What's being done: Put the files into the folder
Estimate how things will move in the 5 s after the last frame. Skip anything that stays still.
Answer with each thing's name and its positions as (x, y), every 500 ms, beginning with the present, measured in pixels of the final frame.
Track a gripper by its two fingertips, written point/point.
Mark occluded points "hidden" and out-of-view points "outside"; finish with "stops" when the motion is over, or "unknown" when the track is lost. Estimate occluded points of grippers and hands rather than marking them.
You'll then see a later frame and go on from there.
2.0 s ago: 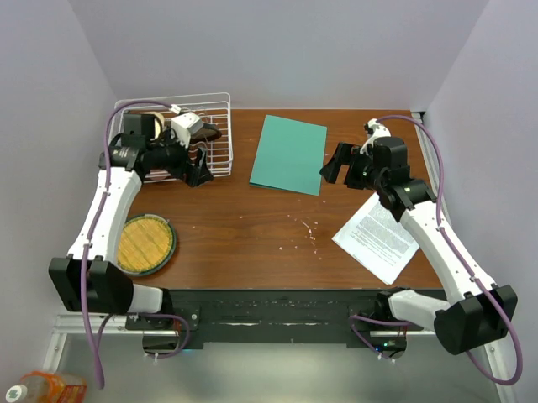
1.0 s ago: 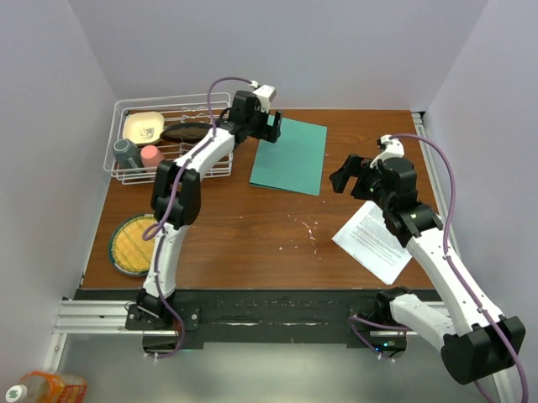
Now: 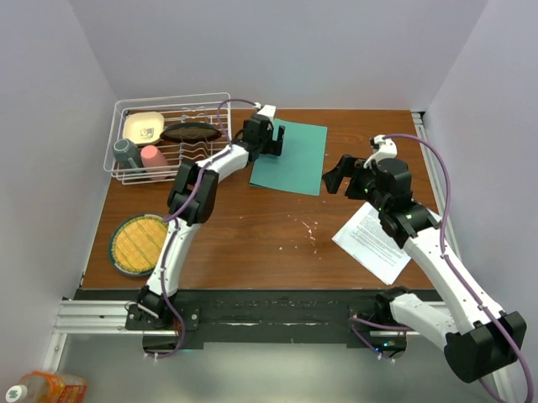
green folder: (288, 155) (288, 155) (288, 155) (288, 155) (291, 163) (292, 184) (291, 195) (289, 196) stops
robot's left gripper: (255, 143)/(278, 147) (248, 165)/(271, 171) (250, 170)/(272, 178) (254, 148)/(276, 153) (259, 155)/(280, 161) (258, 187)/(278, 195) (248, 205)/(264, 221) (265, 128)/(284, 142) (263, 142)/(283, 151) (260, 150)/(279, 158) (255, 161)/(275, 169)
robot's right gripper: (325, 175)/(351, 178) (323, 183)/(349, 189) (312, 159)/(333, 166) (312, 153)/(330, 160) (313, 154)/(324, 160) (319, 176)/(328, 181) (309, 183)/(323, 188) (295, 184)/(311, 187) (285, 237)/(299, 240) (277, 237)/(291, 242) (283, 233)/(296, 241)

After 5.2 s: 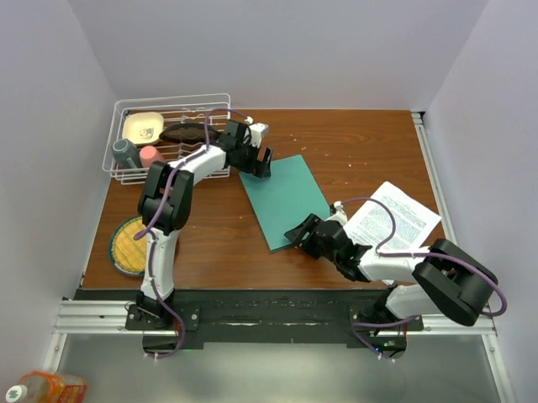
green folder: (287, 201) (288, 203) (292, 201) (292, 193) (285, 207) (276, 227) (268, 244) (270, 244) (268, 249) stops
robot's left gripper: (250, 168)/(270, 175) (248, 174)/(268, 182) (249, 174)/(268, 184) (258, 176)/(276, 187) (245, 102)/(267, 116) (213, 116)/(235, 125) (213, 121)/(234, 130) (211, 124)/(233, 134) (212, 126)/(233, 136) (215, 134)/(235, 143) (218, 143)/(237, 151)
robot's right gripper: (286, 233)/(298, 241) (294, 233)/(303, 241) (297, 226)/(302, 228) (296, 211)/(296, 211) (273, 220)/(273, 220) (247, 260)/(247, 260) (220, 281)/(228, 266) (214, 285)/(231, 257) (244, 309)/(260, 281) (268, 277)/(284, 265) (266, 256)/(272, 253)

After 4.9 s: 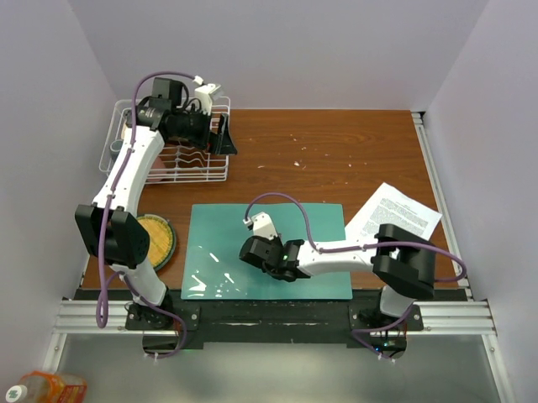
green folder: (267, 251) (266, 251) (266, 251) (264, 248) (261, 241) (264, 237) stops
robot's left gripper: (217, 143)/(237, 151) (218, 144)/(237, 152) (217, 143)/(236, 152) (217, 146)/(236, 155) (218, 152)/(236, 160) (221, 151)/(240, 160) (276, 165)/(291, 177) (319, 193)/(333, 208) (333, 190)/(347, 205) (336, 197)/(351, 212) (338, 202)/(354, 217)
robot's right gripper: (265, 256)/(273, 252) (257, 255)/(275, 248) (262, 255)/(276, 251) (263, 252)/(270, 250) (263, 242)/(269, 241) (253, 233)/(278, 230) (358, 208)/(380, 226) (396, 218)/(414, 242) (416, 230)/(433, 252) (417, 235)/(433, 256) (414, 229)/(427, 247)

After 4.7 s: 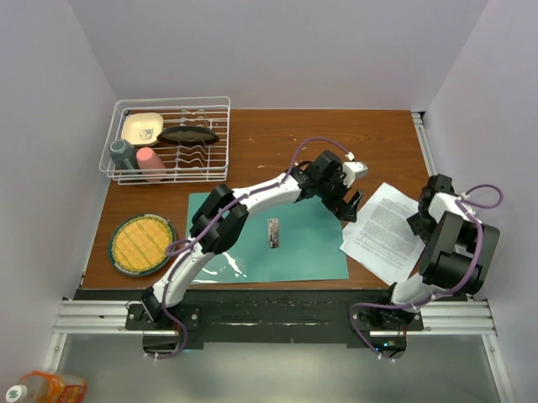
printed paper sheet: (390, 233) (385, 228) (379, 224) (374, 223) (370, 222) (367, 223) (367, 223) (366, 223) (363, 222) (359, 220) (347, 202)
printed paper sheet: (388, 233) (383, 228) (378, 224) (374, 223) stops
robot's left gripper: (341, 203)/(355, 219) (340, 200)/(356, 216) (336, 199)/(352, 216) (336, 197)/(352, 216) (336, 197)/(352, 216) (336, 197)/(352, 216) (337, 197)/(353, 216) (337, 196)/(352, 216) (337, 196)/(352, 216) (337, 196)/(352, 216) (326, 179)/(342, 200)
robot's right gripper: (417, 234)/(432, 253) (409, 224)/(422, 243) (404, 221)/(411, 233) (396, 216)/(397, 219) (392, 211)/(399, 223) (396, 214)/(402, 225) (398, 208)/(404, 219) (398, 213)/(401, 218) (389, 216)/(392, 220) (387, 220)/(387, 220) (380, 198)/(380, 198)

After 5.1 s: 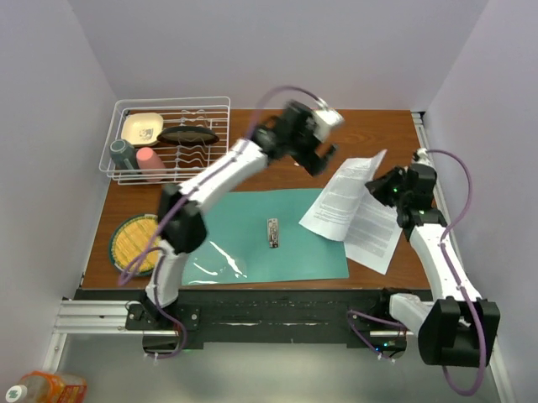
printed paper sheet: (342, 196) (309, 166) (293, 194) (278, 223) (273, 239) (274, 241) (277, 241) (277, 237) (273, 230) (267, 218) (266, 218)
robot's left gripper: (305, 149)/(324, 168) (191, 176)/(213, 191) (186, 207)/(203, 222) (189, 214)/(205, 230) (211, 214)/(225, 232) (226, 220)/(238, 237) (229, 218)/(242, 236) (229, 218)/(242, 236) (194, 194)/(211, 212) (178, 225)/(192, 244) (177, 232)/(187, 254)
robot's right gripper: (367, 184)/(367, 184) (315, 154)/(315, 154) (309, 182)/(309, 182) (294, 206)/(294, 206) (294, 218)/(294, 218) (297, 223)/(297, 223) (294, 228)/(303, 229) (300, 240)/(300, 240) (295, 229)/(295, 229) (287, 217)/(287, 217) (286, 217)/(286, 217)

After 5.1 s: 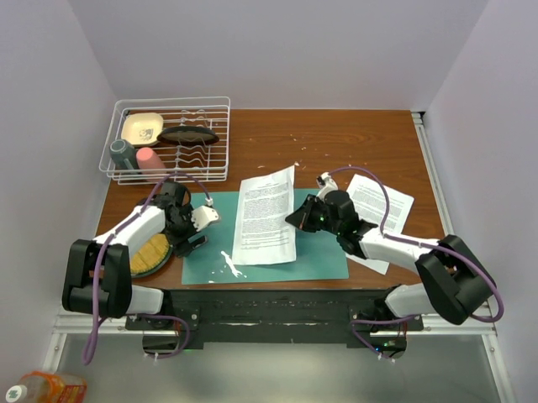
green folder: (264, 237) (264, 237) (267, 237) (275, 239) stops
printed paper sheet: (266, 218) (265, 226) (268, 226) (270, 225) (269, 225) (266, 224) (261, 227) (253, 234) (255, 225) (254, 228) (250, 235)
printed paper sheet: (371, 223) (371, 223) (373, 225) (383, 230) stops
robot's left gripper: (177, 232)/(187, 254) (179, 232)/(188, 254) (185, 232)/(194, 254) (200, 229)/(207, 250) (191, 221)/(199, 243) (189, 228)/(196, 250) stops
robot's right gripper: (286, 218)/(286, 218) (284, 227)/(284, 227) (289, 227)/(289, 227) (293, 228)/(293, 228) (296, 231)/(296, 231) (291, 224)/(291, 224) (283, 228)/(283, 228) (272, 235)/(272, 235) (278, 227)/(278, 227) (276, 231)/(276, 231) (273, 239)/(273, 239)

